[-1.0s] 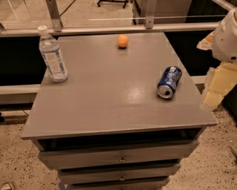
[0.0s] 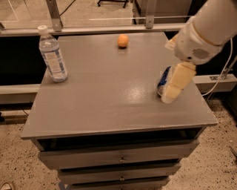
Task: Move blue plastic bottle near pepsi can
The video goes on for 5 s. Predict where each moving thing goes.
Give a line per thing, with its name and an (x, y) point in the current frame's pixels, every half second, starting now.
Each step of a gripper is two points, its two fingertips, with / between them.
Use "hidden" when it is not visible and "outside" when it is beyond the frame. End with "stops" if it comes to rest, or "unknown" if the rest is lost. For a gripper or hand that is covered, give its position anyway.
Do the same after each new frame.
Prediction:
clear plastic bottle with blue label: (53, 56) (53, 56) (53, 56) (53, 56) (53, 56) (53, 56) (53, 56) (56, 53) (66, 45) (89, 35) (96, 34)
robot gripper with yellow fingers: (166, 101)/(166, 45) (135, 91)/(139, 43) (117, 88)/(127, 41) (100, 81)/(115, 35) (71, 70)/(91, 29) (49, 62)/(70, 27) (41, 58)/(56, 34) (39, 52)/(50, 36) (50, 43)/(60, 31) (75, 34)/(84, 20) (82, 33)/(91, 19)

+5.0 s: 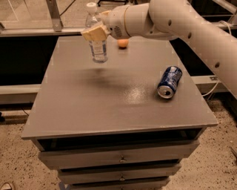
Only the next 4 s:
clear plastic bottle with blue label: (96, 34) (127, 29) (148, 32) (160, 39) (162, 46) (163, 50) (163, 51) stops
robot gripper with yellow fingers: (82, 33)/(91, 19) (114, 29)/(123, 14) (135, 32)/(144, 18) (147, 37)/(156, 25) (149, 43)/(158, 31) (150, 46)/(160, 35) (149, 53)/(170, 34) (150, 56)/(183, 29) (160, 50)/(194, 19)

